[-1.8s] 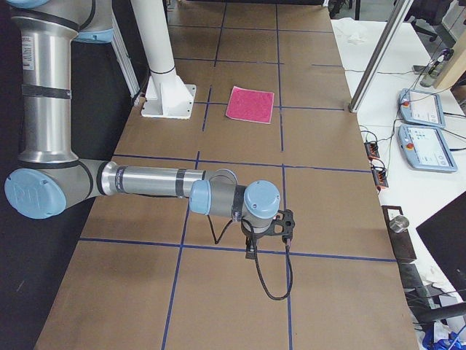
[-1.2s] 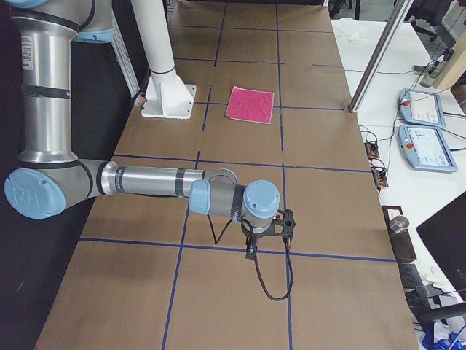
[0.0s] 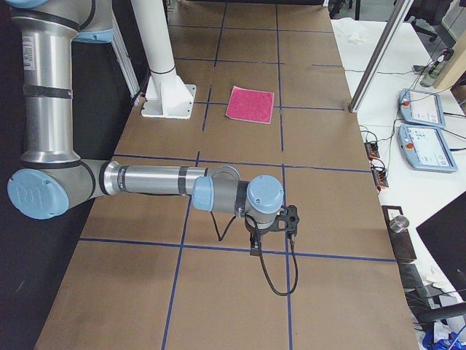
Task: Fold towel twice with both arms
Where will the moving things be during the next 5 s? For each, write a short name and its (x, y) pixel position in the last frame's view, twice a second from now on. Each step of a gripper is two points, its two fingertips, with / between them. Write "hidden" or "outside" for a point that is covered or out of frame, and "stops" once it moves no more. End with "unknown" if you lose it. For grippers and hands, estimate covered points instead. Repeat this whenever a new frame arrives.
robot's left gripper: outside (268, 10)/(268, 16) (258, 38)/(261, 45) (243, 62)/(246, 70) (236, 81)/(240, 88) (237, 86)/(239, 91) (236, 88)/(238, 91) (236, 88)/(237, 90) stops
robot's right gripper: (255, 222)/(253, 249) (269, 209)/(269, 236) (277, 187)/(281, 211) (282, 151)/(283, 171) (273, 128)/(272, 147) (271, 122)/(269, 141) (271, 122)/(268, 140) (271, 122)/(268, 141) (268, 121)/(265, 139) (258, 117)/(252, 133) (240, 106)/(232, 119)

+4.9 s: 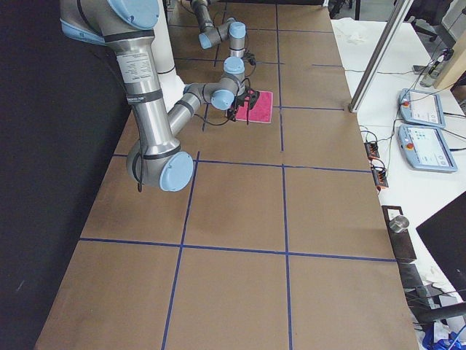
pink and gray towel: (250, 105) (250, 105) (250, 105) (250, 105) (251, 105) (252, 105) (254, 105) (257, 104) (259, 104) stops
robot's left gripper: (235, 88)/(235, 88) (235, 88)/(235, 88) (235, 88)/(235, 88) (235, 88)/(235, 88) (235, 88)/(235, 88) (235, 88)/(235, 89) (238, 88)/(238, 88) (246, 85)/(246, 85) (252, 85)/(252, 85) (259, 86)/(259, 86) (261, 87)/(261, 87)
robot's right gripper: (245, 109)/(237, 123) (232, 105)/(224, 117) (230, 110)/(224, 120) (231, 112)/(226, 120) (230, 116)/(228, 119) (229, 117)/(228, 118) (233, 117)/(233, 117) (242, 116)/(242, 116) (250, 111)/(250, 112) (259, 112)/(259, 112) (266, 112)/(266, 112)

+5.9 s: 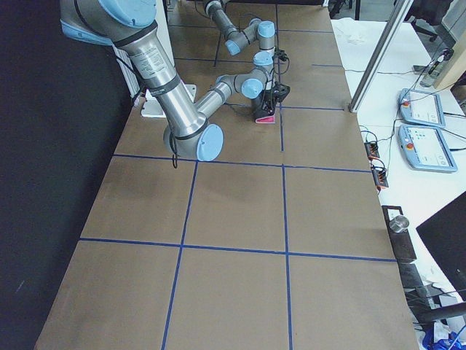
robot's left gripper: (267, 88)/(268, 90) (274, 81)/(282, 88) (273, 82)/(281, 88) (258, 86)/(266, 92) (251, 90)/(258, 95) (250, 93)/(255, 97) (252, 91)/(257, 95) (254, 92)/(258, 94) (255, 93)/(256, 93) (260, 94)/(260, 95) (268, 105)/(268, 106)
robot's right gripper: (272, 114)/(272, 114) (282, 118)/(277, 123) (292, 116)/(282, 127) (299, 115)/(290, 128) (303, 118)/(295, 131) (304, 118)/(295, 131) (303, 119)/(295, 132) (303, 120)/(294, 132) (304, 121)/(295, 134) (299, 132)/(292, 147) (292, 148)/(288, 165)

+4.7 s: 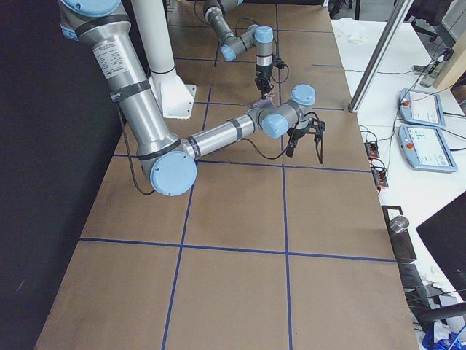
pink and gray towel: (267, 110) (267, 114) (268, 118) stops
robot's left gripper: (263, 98)/(264, 98) (270, 109)/(271, 109) (272, 117)/(272, 117) (272, 120)/(272, 120) (274, 108)/(284, 114) (276, 76)/(286, 82) (269, 36)/(274, 43) (273, 4)/(275, 12) outside outside outside
robot's right gripper: (296, 139)/(290, 154) (291, 152)/(287, 168) (291, 154)/(287, 171) (290, 155)/(286, 172) (290, 156)/(286, 173) (289, 162)/(287, 180) (285, 186)/(286, 207) (276, 211)/(279, 236) (262, 222)/(264, 249) (255, 223)/(255, 250) (250, 224)/(250, 251)

